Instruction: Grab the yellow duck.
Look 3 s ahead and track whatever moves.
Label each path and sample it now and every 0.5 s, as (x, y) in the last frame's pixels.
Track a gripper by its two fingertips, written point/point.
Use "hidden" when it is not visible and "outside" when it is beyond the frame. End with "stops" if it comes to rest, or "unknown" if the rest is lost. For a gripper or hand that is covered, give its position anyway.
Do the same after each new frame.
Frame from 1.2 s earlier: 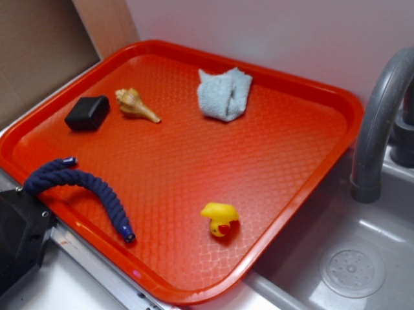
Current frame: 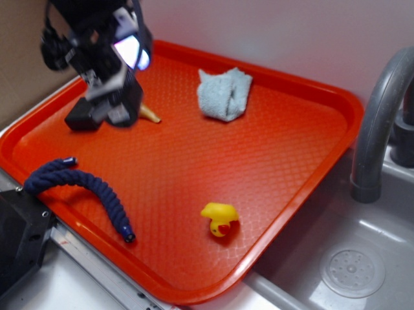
yellow rubber duck: (221, 218) (221, 218) (221, 218) (221, 216) (207, 187) (162, 105) (105, 22)
black robot gripper: (126, 118)/(140, 67) (166, 194)/(191, 144) (195, 238)/(217, 191) (209, 240)/(225, 201) (203, 208)/(214, 177) (163, 125)/(164, 95) (116, 34)/(101, 12)

